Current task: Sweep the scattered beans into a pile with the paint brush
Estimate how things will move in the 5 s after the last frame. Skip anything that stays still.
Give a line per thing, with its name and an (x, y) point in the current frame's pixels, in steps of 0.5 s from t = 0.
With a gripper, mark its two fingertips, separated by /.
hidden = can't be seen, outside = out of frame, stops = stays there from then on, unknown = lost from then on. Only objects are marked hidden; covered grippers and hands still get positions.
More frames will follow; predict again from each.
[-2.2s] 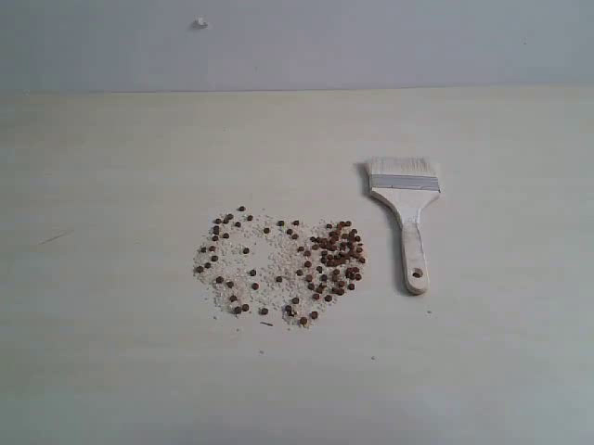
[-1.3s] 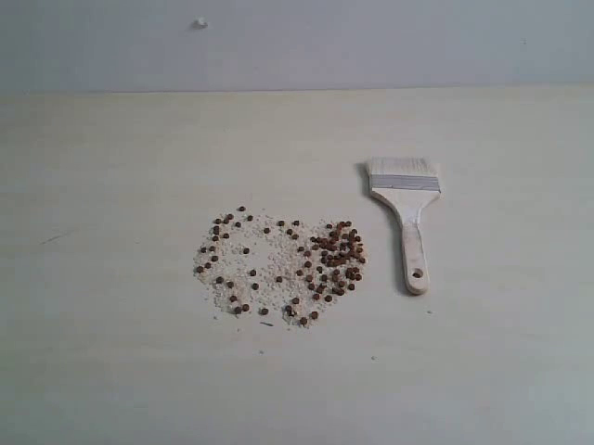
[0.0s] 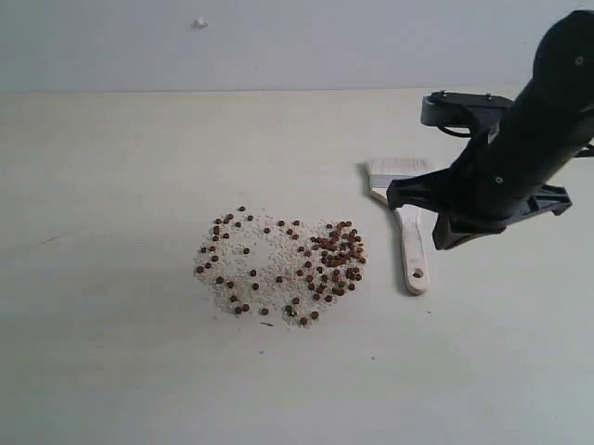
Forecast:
wooden paint brush: (407, 210) (407, 210) (407, 210) (407, 210) (407, 210) (409, 204) (418, 192) (425, 189) (417, 198) (409, 207) (405, 213)
robot's right gripper: (439, 243)/(439, 243) (434, 225)/(482, 221) (412, 226)/(462, 232) (380, 240)/(427, 244) (391, 245)/(433, 245) (400, 245)/(426, 244) (419, 207)/(447, 204) (430, 213)/(458, 208) (432, 268)/(459, 262) (409, 248)/(434, 243) (407, 246)/(432, 241)

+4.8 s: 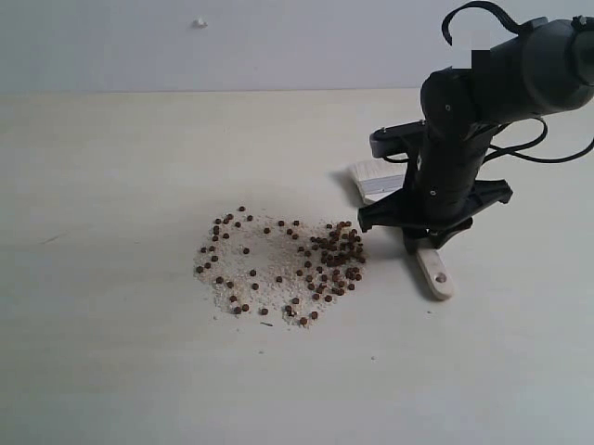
wooden paint brush: (405, 212) (404, 213) (404, 214) (407, 215) (426, 216) (442, 221) (444, 211) (436, 206) stops
robot's left gripper: outside outside outside outside outside outside outside outside/(52, 162) (268, 136)/(301, 238) (390, 156)/(435, 246) (412, 155)/(460, 234)
robot's right gripper: (408, 247)/(433, 242) (406, 244)/(431, 240) (395, 246)/(433, 239) (409, 251)/(434, 246) (430, 231)/(455, 223) (456, 235)/(482, 224) (463, 211)/(489, 198) (440, 189)/(466, 178) stops

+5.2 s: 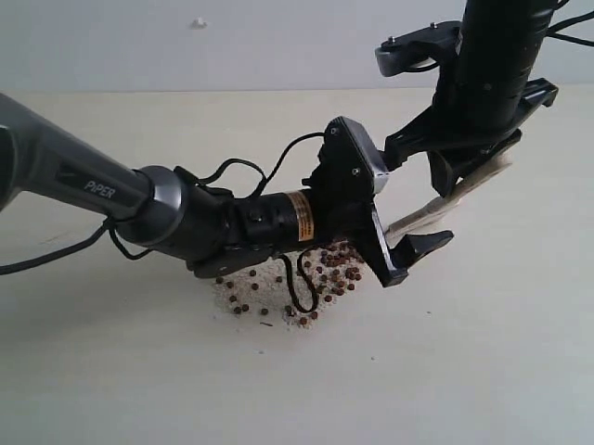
wooden paint brush: (436, 206) (433, 203) (429, 204) (407, 197) (386, 190) (336, 166) (330, 169) (339, 170) (357, 168) (366, 154) (372, 144)
robot's left gripper: (410, 166)/(458, 241) (429, 165)/(481, 237) (451, 185)/(478, 222) (469, 198)/(478, 210) (411, 177)/(417, 186) (362, 159)/(363, 168) (360, 153)/(360, 163) (362, 153)/(363, 162) (388, 158)/(388, 169) (393, 146)/(393, 158) (402, 137)/(402, 148)
robot's right gripper: (439, 189)/(465, 179) (441, 183)/(467, 173) (434, 182)/(461, 172) (447, 63)/(491, 48) outside (357, 34)/outside (406, 6)/outside (376, 104)/(412, 65) (353, 103)/(386, 68) (350, 84)/(377, 56) (346, 50)/(365, 31)

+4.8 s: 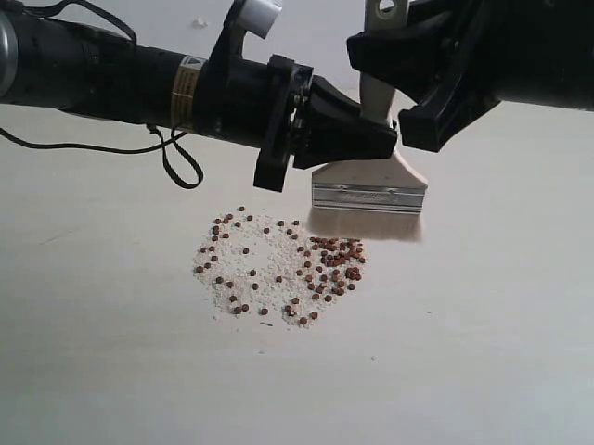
wooden paint brush: (370, 146) (374, 141) (483, 61) (429, 81) (376, 101) (323, 121) (237, 167) (140, 171) (97, 82) hidden hidden
robot's left gripper: (398, 137)/(399, 148) (407, 104)/(412, 132) (384, 68)/(394, 116) (107, 35)/(107, 35) outside outside outside outside outside outside outside
robot's right gripper: (345, 55)/(370, 30) (353, 41)/(363, 32) outside outside outside (283, 7)/(295, 0) (205, 31)/(218, 29) (75, 63)/(89, 58) outside outside (107, 99)/(122, 99)

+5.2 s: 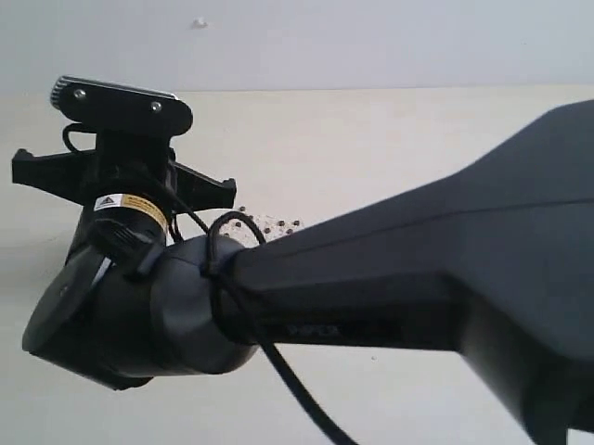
wooden paint brush: hidden (216, 208) (230, 197) hidden (247, 203) (215, 227) (183, 252) (202, 269) (241, 257) (248, 235) (255, 245)
brown beans and white grains: (282, 264) (285, 264) (289, 264) (292, 265) (297, 266) hidden hidden (301, 265) (304, 264) stops
robot's right gripper: (132, 132)/(146, 134) (232, 133)/(243, 133) (232, 103)/(243, 103) (235, 114)/(246, 117) (282, 118)/(292, 120) (226, 79)/(238, 79) (148, 132)/(161, 129) (176, 175)/(188, 173) (234, 165)/(246, 162) (235, 147)/(246, 143) (164, 133)/(177, 125)

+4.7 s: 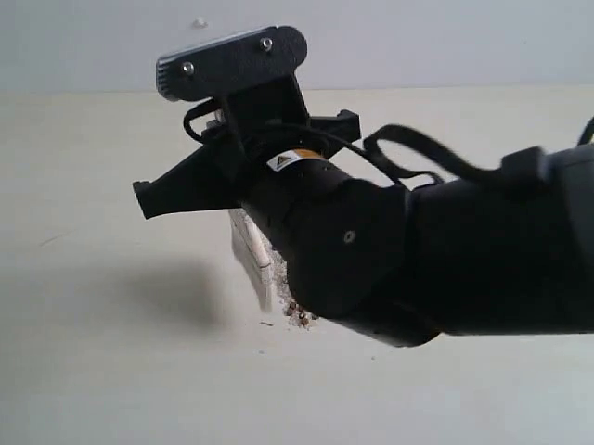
wooden paint brush: (245, 228) (262, 256) (274, 270) (278, 265) (282, 260) (282, 240) (278, 197) (315, 131) (382, 88) hidden (459, 273)
brown beans and white grains: (308, 263) (308, 263) (309, 263) (309, 262) (310, 260) (312, 257) (315, 252) stops
robot's right gripper: (211, 128)/(224, 123) (171, 154)/(183, 145) (148, 199)/(153, 186) (249, 233)/(251, 223) (252, 210)/(256, 204) (248, 163)/(252, 157) (239, 131)/(244, 126) (284, 39)/(292, 34) outside outside (479, 162)/(492, 162)

